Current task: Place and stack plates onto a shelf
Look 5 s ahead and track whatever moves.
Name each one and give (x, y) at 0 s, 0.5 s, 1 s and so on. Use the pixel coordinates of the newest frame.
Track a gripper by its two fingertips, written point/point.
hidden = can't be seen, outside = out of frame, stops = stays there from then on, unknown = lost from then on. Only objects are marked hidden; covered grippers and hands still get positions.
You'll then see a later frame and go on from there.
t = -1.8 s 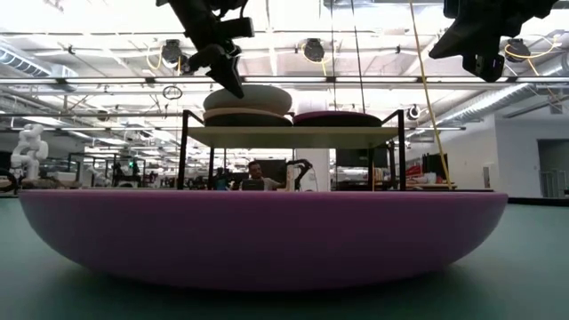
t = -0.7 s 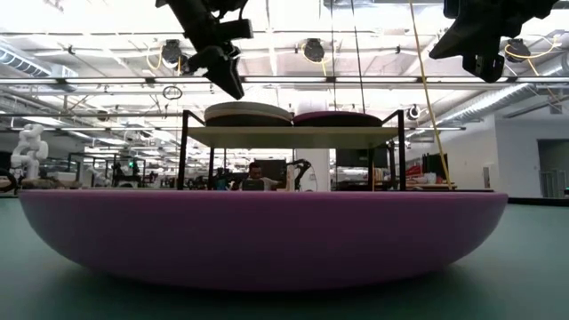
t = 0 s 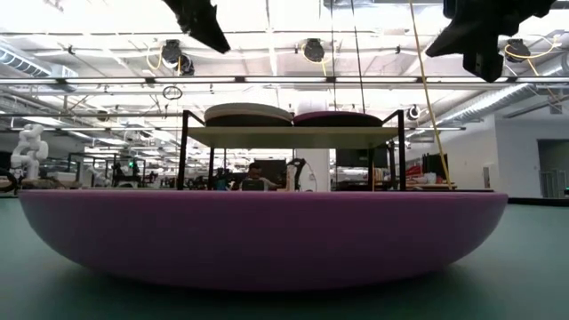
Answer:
robot's left gripper: (226, 52)/(229, 50) (220, 34)/(226, 26) (224, 32)/(228, 23) (225, 31)/(228, 22) (223, 31)/(230, 18) (221, 26)/(229, 10) stops
robot's right gripper: (427, 45)/(427, 45) (405, 31)/(405, 31) (394, 39)/(394, 39) (404, 68)/(404, 68) (437, 97)/(437, 97) (454, 150)/(454, 150) (455, 160)/(455, 158) (461, 175)/(462, 171) (466, 190)/(465, 186) (473, 183)/(467, 177) (504, 195)/(492, 189)

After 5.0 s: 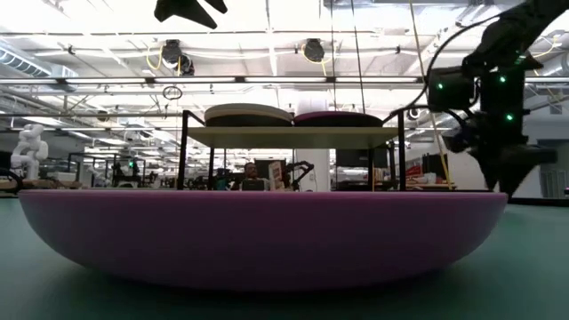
dark navy plate: (447, 197) (447, 197) (447, 197) (447, 197) (446, 195) (448, 177) (454, 148) (451, 112) (438, 80) (397, 65) (366, 67)
robot's left gripper: (217, 27)/(226, 12) (217, 27)/(226, 12) (217, 27)/(226, 12) (216, 28)/(225, 13) (214, 30)/(222, 16) (211, 33)/(219, 21) stops
robot's right gripper: (504, 195)/(492, 189) (478, 194)/(466, 186) (470, 206)/(459, 198) (462, 203)/(460, 202) (462, 199)/(462, 199) (466, 176)/(465, 176) (467, 145)/(467, 145) (465, 114)/(465, 114) (441, 76)/(441, 76) (399, 66)/(399, 66) (370, 67)/(370, 67)

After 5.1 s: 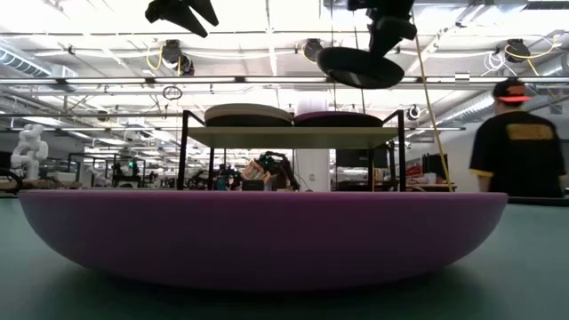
dark navy plate: (360, 68) (347, 63) (344, 73) (343, 87) (340, 99) (338, 104) (336, 108) (337, 110) (338, 112) (338, 103) (338, 110)
robot's left gripper: (208, 36)/(218, 25) (199, 33)/(209, 24) (183, 33)/(191, 20) (172, 55)/(178, 42) (180, 54)/(186, 39) stops
robot's right gripper: (368, 68)/(368, 68) (355, 62)/(355, 62) (349, 73)/(349, 73) (352, 90)/(352, 90) (353, 105)/(353, 105) (352, 108)/(352, 108) (359, 117)/(359, 116) (359, 117)/(358, 116) (359, 116)/(354, 110) (359, 99)/(354, 93) (360, 96)/(356, 92)

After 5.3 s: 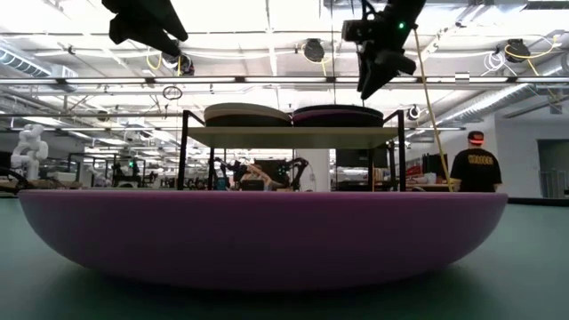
robot's left gripper: (181, 54)/(187, 39) (180, 54)/(187, 39) (159, 86)/(167, 75) (116, 107)/(125, 103) (125, 118)/(127, 118) (122, 141)/(121, 142) (125, 141)/(127, 142) (121, 160)/(127, 163) (125, 162)/(135, 164) (136, 173)/(147, 174) (136, 188)/(147, 191)
robot's right gripper: (363, 96)/(359, 91) (369, 53)/(372, 55) (379, 39)/(383, 50) (394, 36)/(397, 48) (400, 44)/(401, 55) (419, 42)/(420, 57) (404, 43)/(406, 60) (404, 41)/(405, 58) (406, 39)/(407, 57) stops

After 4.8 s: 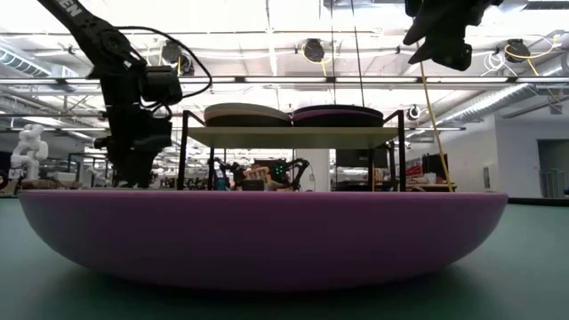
pale green plate: (132, 196) (147, 193) (147, 194) (142, 196) (140, 196) (138, 187) (141, 145) (145, 94) (153, 58) (169, 39) (205, 21)
robot's left gripper: (135, 185)/(146, 187) (127, 196)/(138, 198) (145, 184)/(154, 187) (150, 197)/(154, 200) (154, 197)/(154, 198) (154, 185)/(154, 185) (161, 144)/(161, 144) (164, 81)/(164, 81) (166, 40)/(166, 40) (183, 20)/(183, 20) (217, 3)/(217, 2)
robot's right gripper: (406, 36)/(409, 55) (403, 34)/(408, 54) (404, 34)/(408, 54) (402, 32)/(406, 52) (401, 32)/(406, 52) (400, 32)/(404, 52) (393, 35)/(398, 54) (386, 44)/(393, 59) (394, 25)/(397, 45) (407, 7)/(408, 30) (410, 1)/(410, 25)

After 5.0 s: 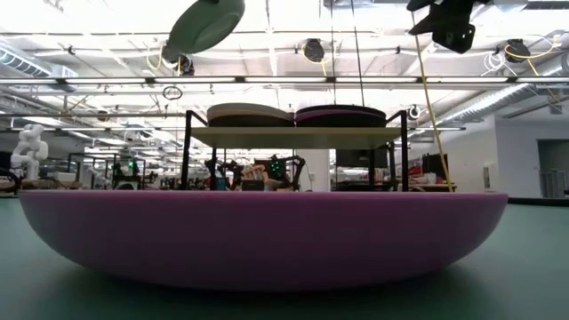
pale green plate: (205, 21) (234, 12) (240, 41) (246, 71) (252, 100) (251, 102) (251, 104) (251, 108) stops
robot's left gripper: (217, 3)/(217, 2) outside (257, 15)/(257, 14) (262, 58)/(262, 58) (254, 92)/(254, 92) (251, 96)/(251, 96) (251, 96)/(251, 96) (253, 95)/(253, 94) (252, 72)/(253, 71) (246, 49)/(248, 45) (237, 23)/(237, 16)
robot's right gripper: (410, 1)/(410, 25) outside/(410, 23) outside/(419, 14) outside/(420, 15) outside/(420, 15) outside/(418, 17) outside/(418, 17) outside/(418, 17) outside/(421, 20) outside/(434, 8) outside

